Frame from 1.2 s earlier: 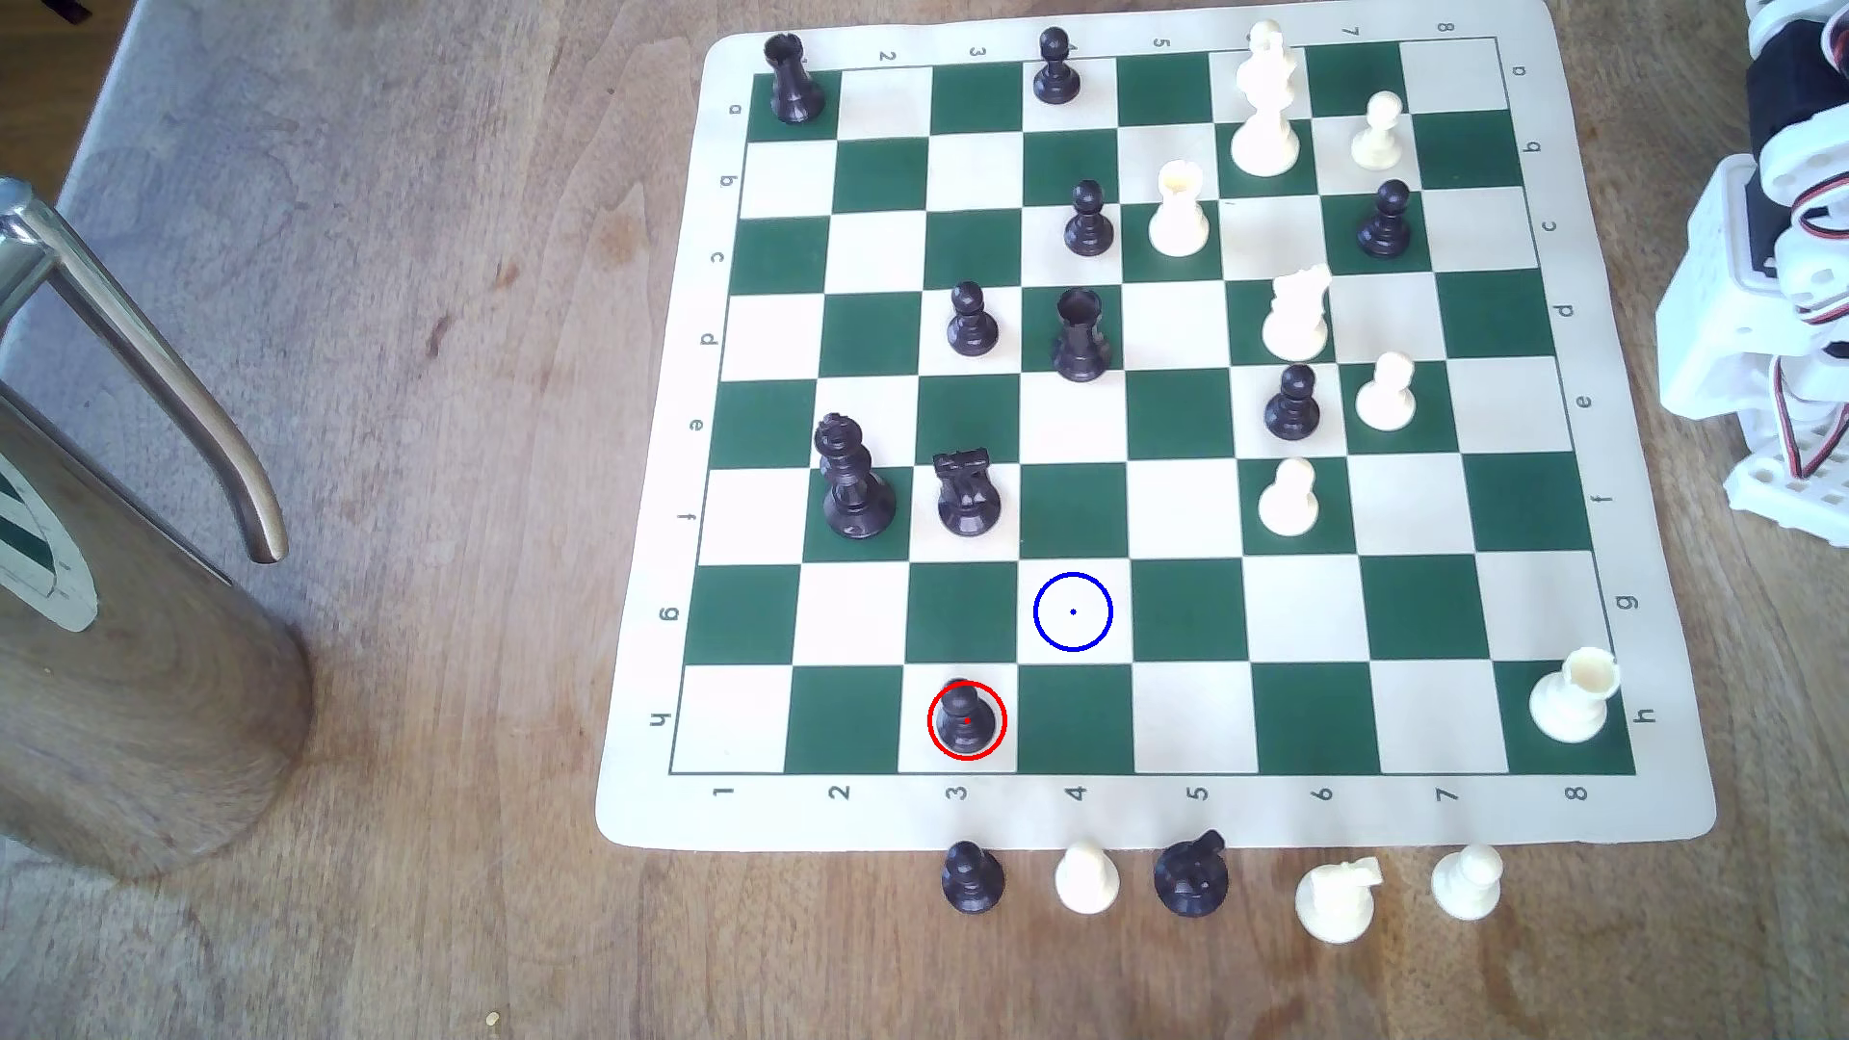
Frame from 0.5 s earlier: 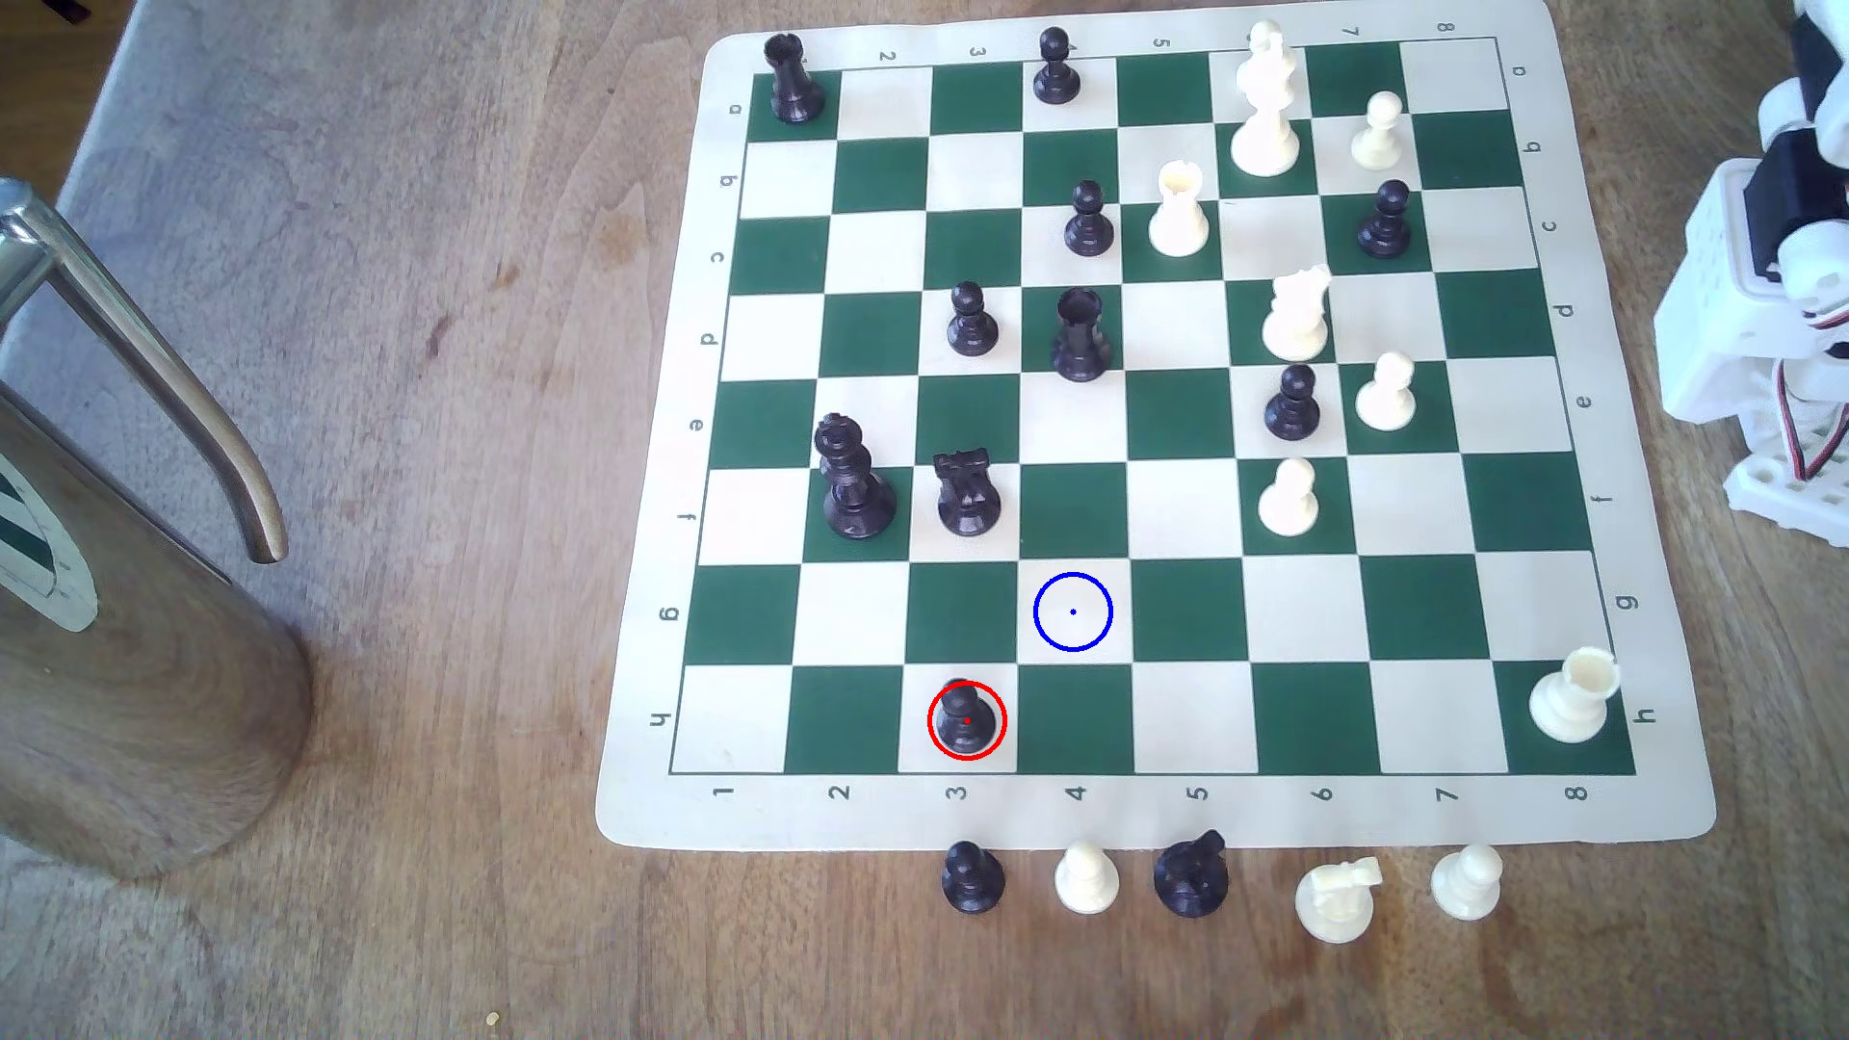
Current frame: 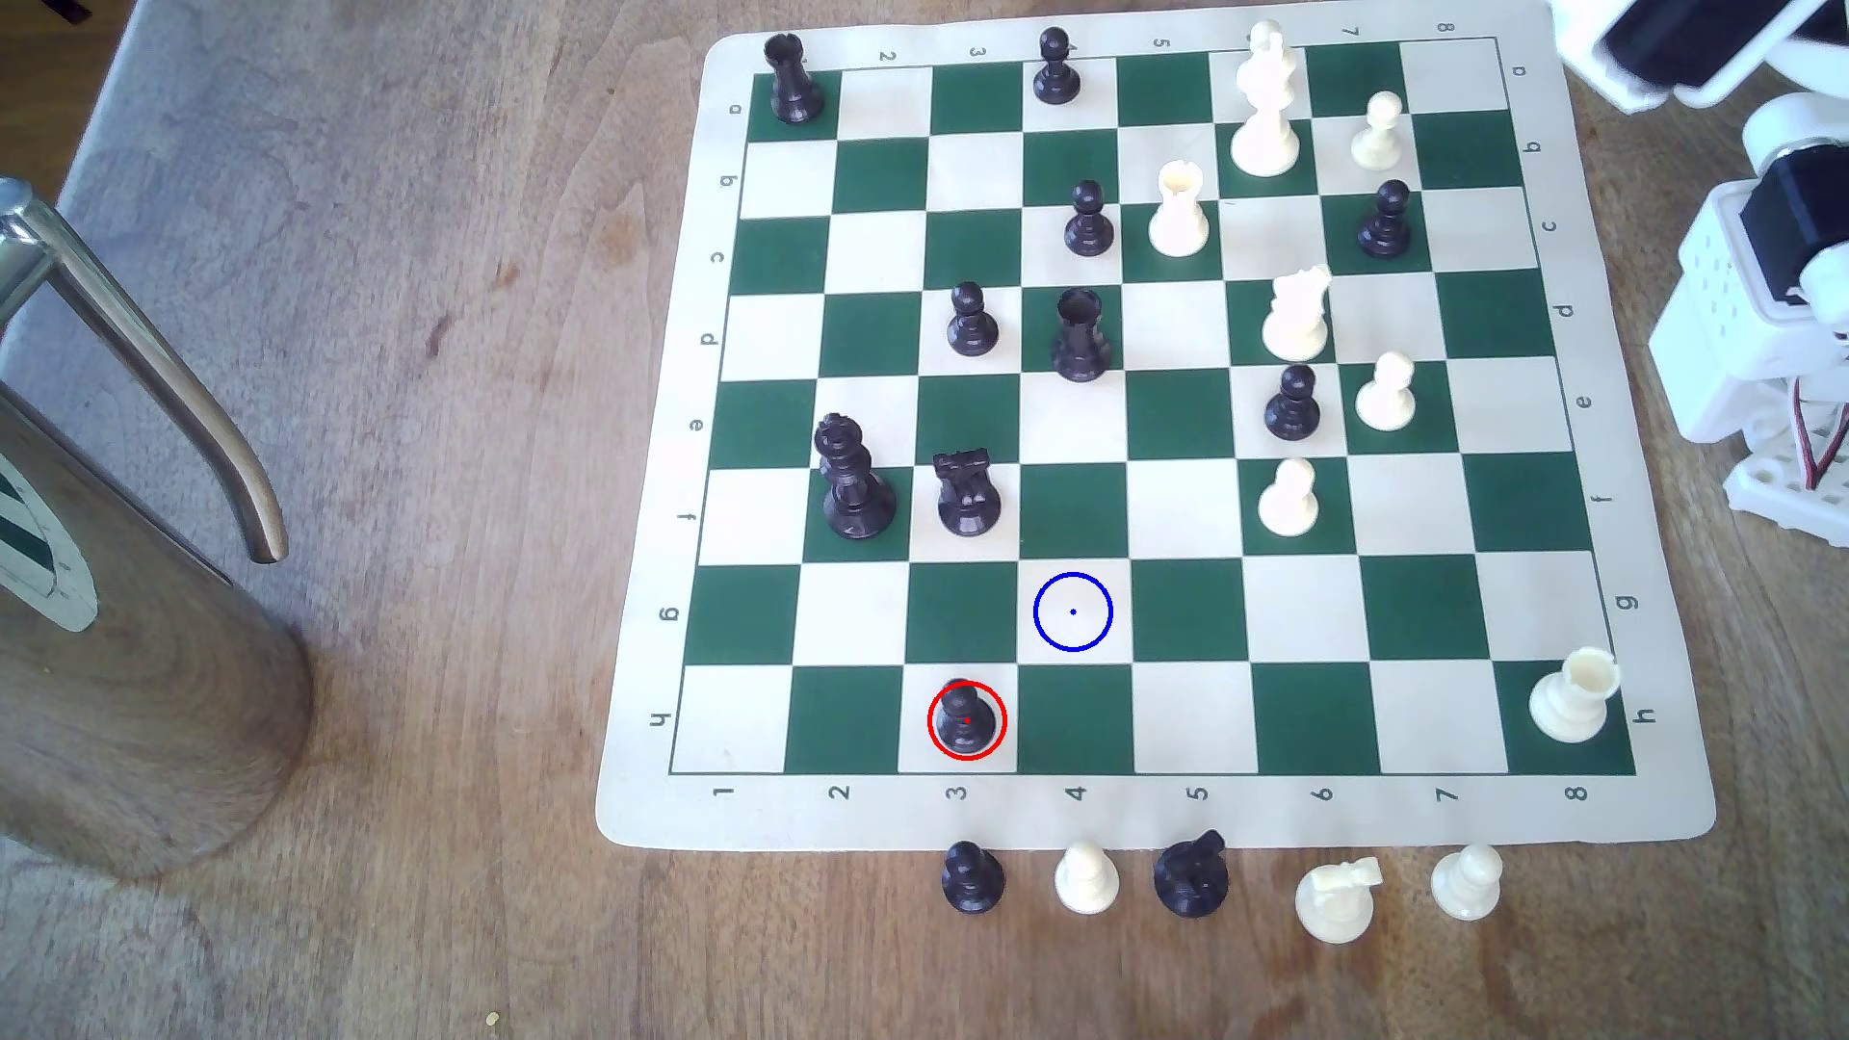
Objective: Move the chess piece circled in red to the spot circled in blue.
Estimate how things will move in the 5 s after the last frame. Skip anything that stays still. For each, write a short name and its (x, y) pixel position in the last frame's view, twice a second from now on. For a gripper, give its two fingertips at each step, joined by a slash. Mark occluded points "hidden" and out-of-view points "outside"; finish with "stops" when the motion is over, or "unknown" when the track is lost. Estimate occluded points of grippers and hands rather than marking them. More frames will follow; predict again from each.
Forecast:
gripper: outside (1381, 255)/(1382, 256) (1527, 344)/(1528, 345) (1376, 427)/(1376, 429) (1178, 498)/(1183, 511) (1098, 623)/(1109, 668) (1017, 688)/(1028, 759) (947, 656)/(951, 727) (957, 676)/(960, 741) (950, 692)/(952, 741) (948, 691)/(949, 700)

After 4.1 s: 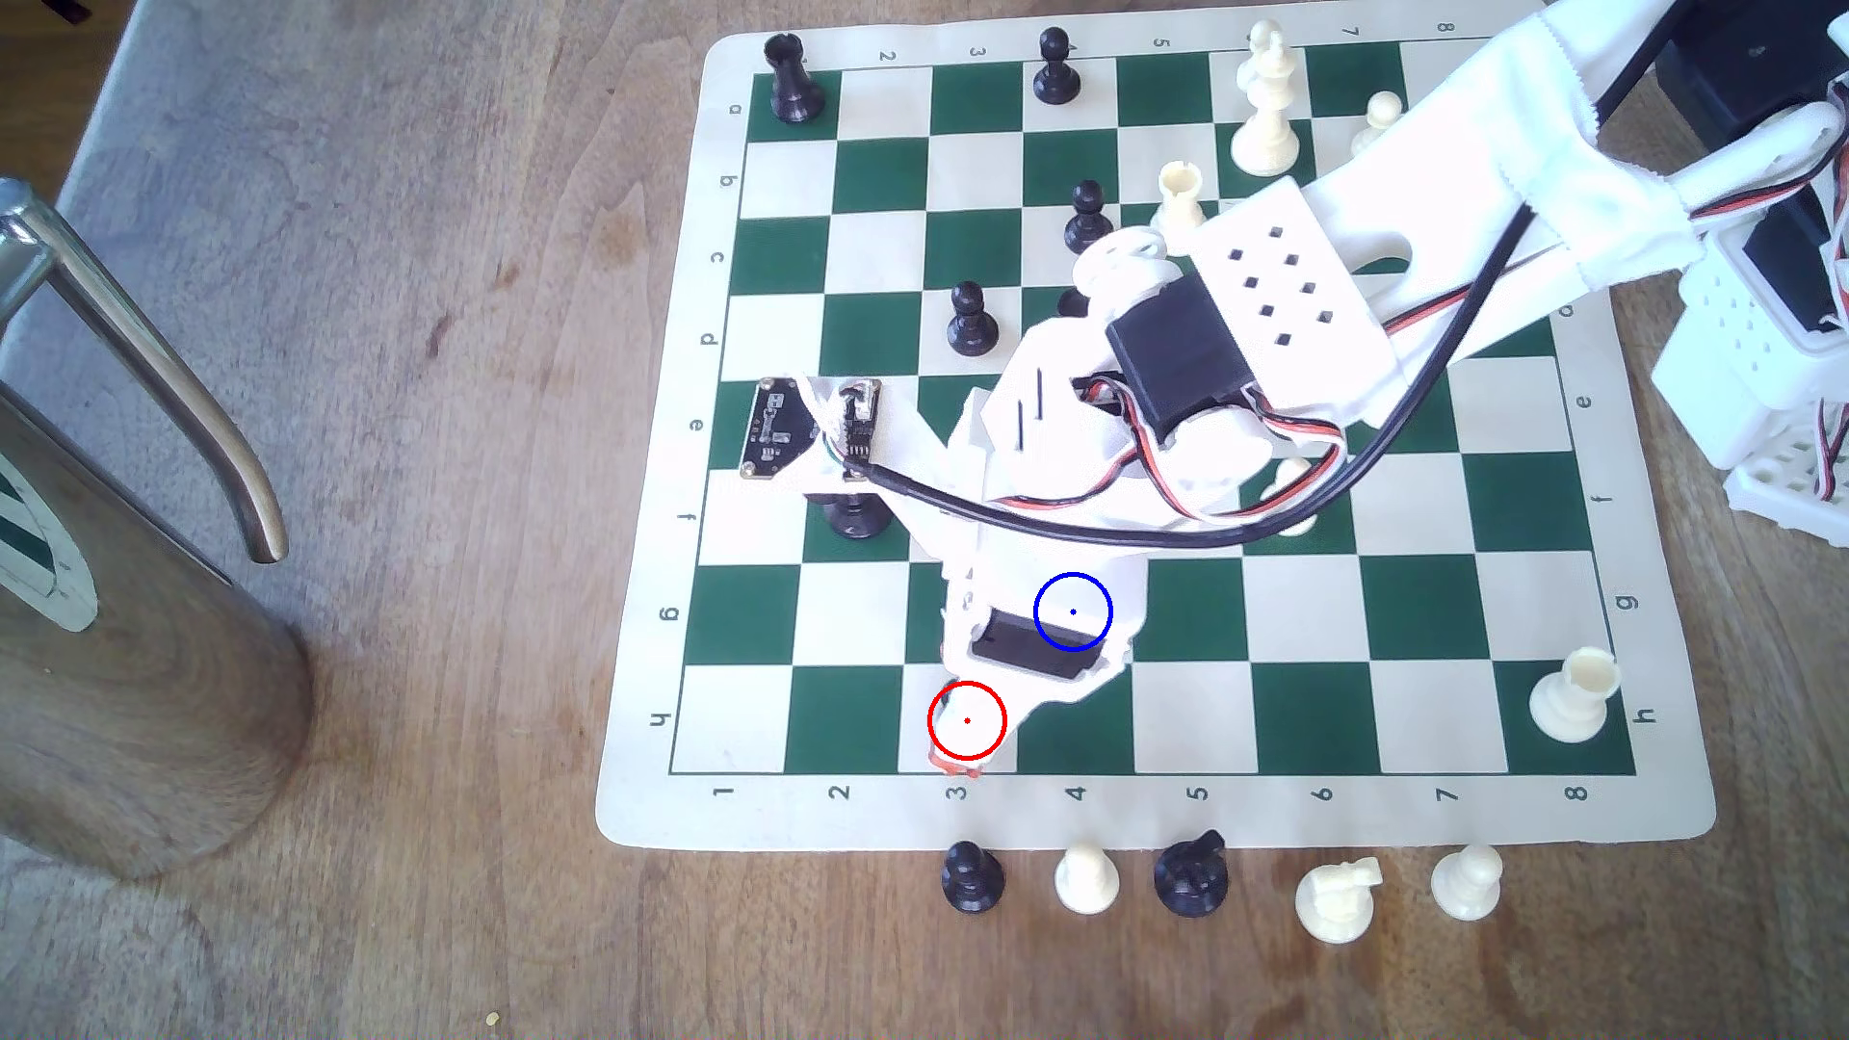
black chess pawn: hidden hidden hidden hidden (1014, 548) (1049, 556) (1061, 575) (1070, 594) hidden (1081, 612) (1081, 612)
gripper: (951, 677)/(953, 740) (948, 693)/(949, 742) (948, 691)/(949, 700) (944, 604)/(943, 613) (987, 538)/(986, 547) (1021, 553)/(1021, 561) (1027, 577)/(1027, 586) (1030, 590)/(1031, 600) (1042, 600)/(1043, 609) (1053, 611)/(1057, 657) (1116, 598)/(1122, 649)

